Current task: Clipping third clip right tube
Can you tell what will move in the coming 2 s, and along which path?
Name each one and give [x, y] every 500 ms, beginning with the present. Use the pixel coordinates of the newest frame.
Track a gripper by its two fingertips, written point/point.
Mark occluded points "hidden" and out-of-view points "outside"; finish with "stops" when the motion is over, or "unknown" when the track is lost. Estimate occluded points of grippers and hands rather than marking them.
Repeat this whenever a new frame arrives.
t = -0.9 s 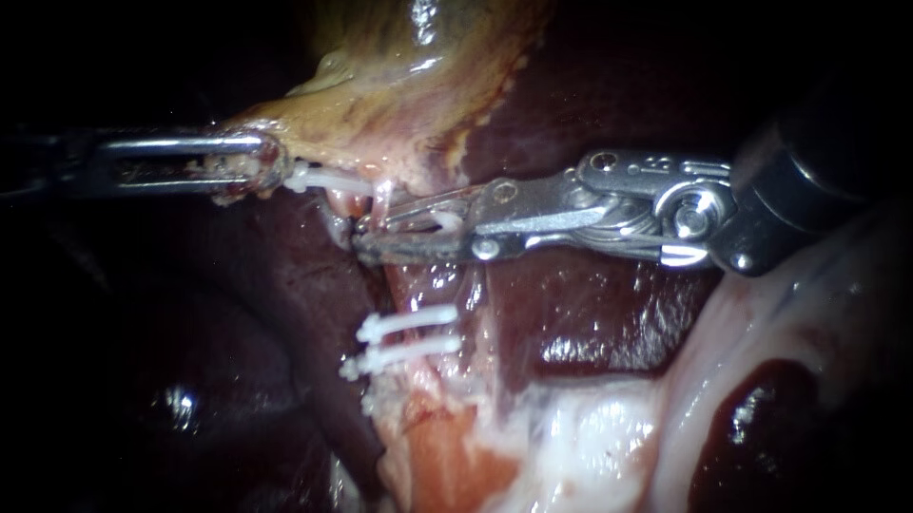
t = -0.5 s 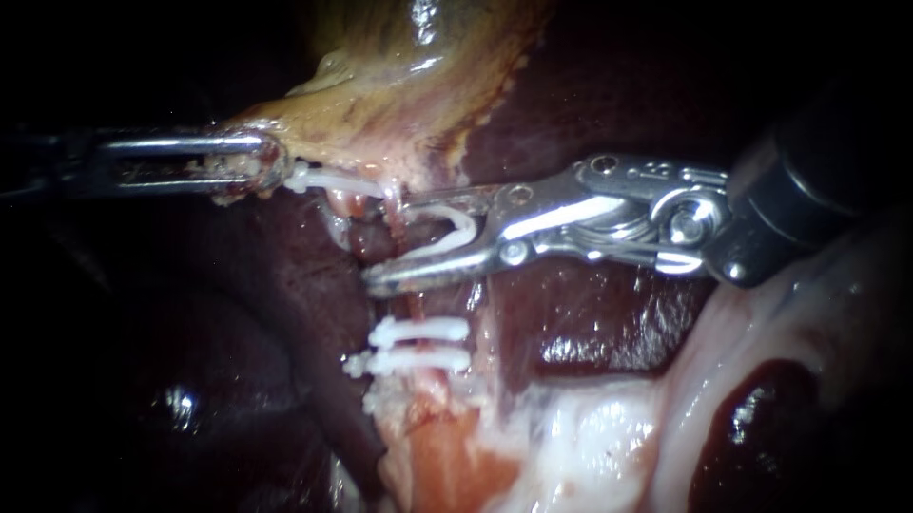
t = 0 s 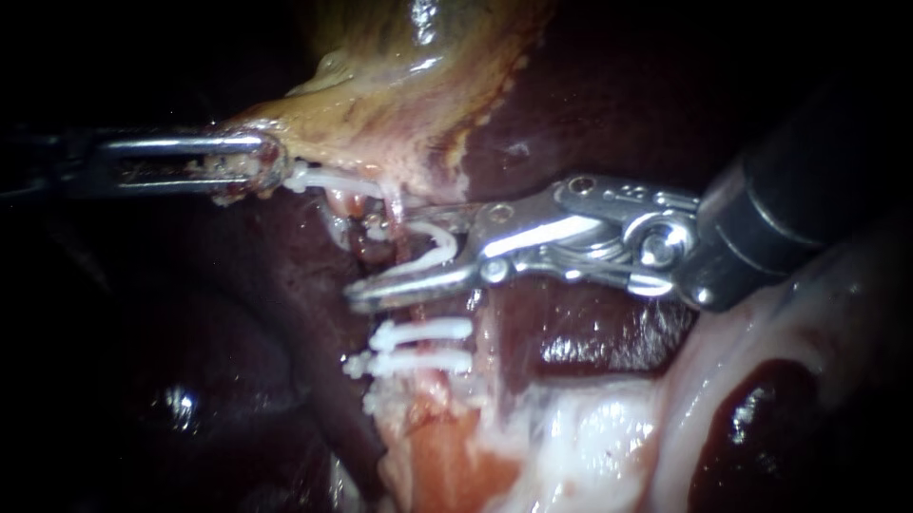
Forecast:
white surgical clip: [407, 254] [372, 256] [369, 251] stops
right gripper: [365, 221]/[348, 298] [328, 224]/[311, 301] [310, 221]/[302, 291] [304, 229]/[299, 272] [307, 244]/[304, 264]

